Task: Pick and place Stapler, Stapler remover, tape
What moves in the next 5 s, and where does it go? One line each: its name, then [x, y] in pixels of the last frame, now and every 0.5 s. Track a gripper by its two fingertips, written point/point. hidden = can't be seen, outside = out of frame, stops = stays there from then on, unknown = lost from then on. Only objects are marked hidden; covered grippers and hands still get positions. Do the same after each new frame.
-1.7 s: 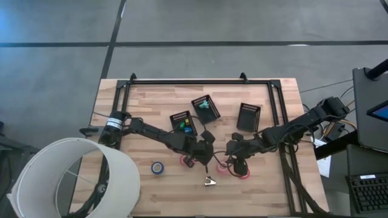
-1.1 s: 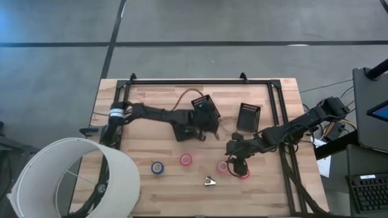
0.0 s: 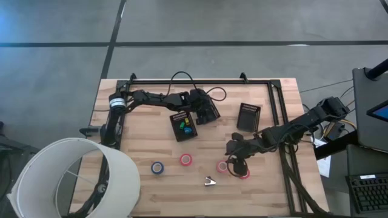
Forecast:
robot's left gripper: [207, 105]/[208, 109] [204, 104]/[205, 109] [191, 123]/[192, 128] [185, 129]/[185, 134] stops
robot's right gripper: [226, 162]/[226, 156] [225, 162]/[225, 156] [222, 163]/[221, 157] [217, 179]/[217, 175] [214, 178]/[214, 173] [216, 184]/[216, 179] [213, 184]/[213, 179] [213, 180]/[213, 175] [213, 173]/[214, 168] [210, 169]/[212, 164] [209, 169]/[211, 164]

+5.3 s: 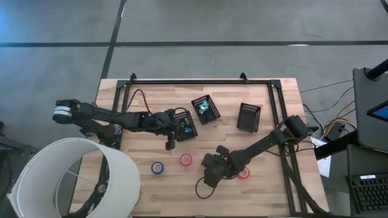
robot's right gripper: [208, 168]/[210, 164] [208, 167]/[209, 162] [208, 163]/[209, 162] [212, 133]/[212, 131] [212, 117]/[213, 116] [212, 117]/[214, 115] [207, 119]/[210, 115] [209, 146]/[211, 140] [221, 164]/[223, 158] [227, 163]/[229, 158] [225, 162]/[226, 161]

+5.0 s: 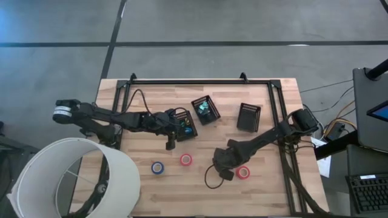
robot's right gripper: [225, 162]/[226, 161] [234, 146]/[234, 144] [248, 119]/[250, 118] [247, 114]/[248, 113] [247, 115]/[249, 113] [242, 114]/[246, 111] [240, 130]/[244, 127] [247, 161]/[251, 158] [245, 171]/[248, 167] [244, 172]/[247, 168] [239, 166]/[239, 165]

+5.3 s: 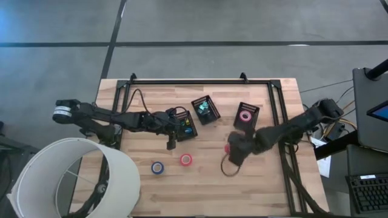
red tape roll: [231, 148] hidden hidden hidden hidden [247, 114] stops
red tape roll: [186, 160] [186, 160] [186, 160] [186, 160] [186, 160] [186, 160] [186, 160] [186, 160] [186, 159] [190, 156] [194, 142]
robot's left gripper: [188, 128]/[188, 133] [188, 128]/[188, 133] [188, 128]/[188, 133] [188, 128]/[188, 132] [188, 132]/[188, 137] [185, 156]/[183, 161] [188, 158]/[187, 163] [190, 151]/[189, 156] [189, 152]/[189, 157] [191, 154]/[191, 155] [196, 134]/[197, 136]
robot's right gripper: [233, 147]/[233, 145] [245, 114]/[246, 113] [251, 113]/[253, 111] [247, 112]/[250, 109] [243, 112]/[247, 109] [228, 129]/[231, 126] [226, 138]/[228, 134] [221, 145]/[222, 141] [219, 145]/[220, 141] [213, 145]/[215, 141] [204, 144]/[205, 139]

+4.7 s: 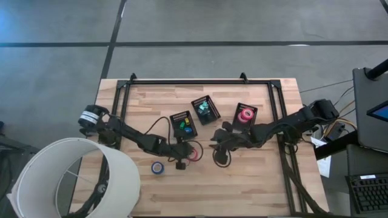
red tape roll: [192, 154] [196, 134] [197, 130] [199, 131] [200, 131] [201, 131] [202, 132] [216, 126] [229, 121] [237, 120] [246, 119]
robot's left gripper: [194, 148]/[194, 151] [194, 124]/[195, 126] [195, 124]/[196, 126] [196, 125]/[197, 127] stops
robot's right gripper: [210, 146]/[211, 141] [201, 140]/[202, 136] [201, 133]/[203, 129] [202, 133]/[205, 129] [201, 134]/[205, 129] [202, 132]/[204, 129] [202, 133]/[204, 130] [214, 129]/[216, 127] [236, 123]/[239, 120] [241, 123]/[244, 120] [246, 124]/[249, 122]

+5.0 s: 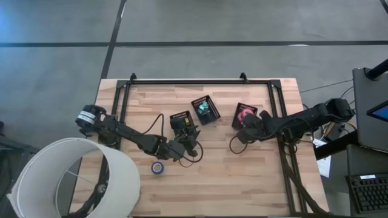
blue tape roll: [158, 168] [158, 168] [158, 168] [158, 168] [158, 168] [158, 168] [158, 168] hidden hidden [181, 148] [195, 124]
robot's left gripper: [197, 124]/[199, 129] [197, 124]/[199, 129] [197, 125]/[199, 129] [197, 125]/[199, 129] [197, 128]/[199, 133] [189, 151]/[188, 156] [170, 159]/[170, 164] [158, 161]/[157, 165] [160, 163]/[160, 165] [182, 142]/[182, 144] [193, 117]/[194, 119]
robot's right gripper: [246, 124]/[249, 122] [246, 123]/[249, 119] [245, 123]/[250, 119] [242, 119]/[246, 115] [236, 119]/[241, 115] [228, 123]/[233, 118] [228, 123]/[233, 118] [228, 123]/[233, 118] [228, 123]/[232, 118] [223, 122]/[227, 118] [213, 127]/[216, 123]

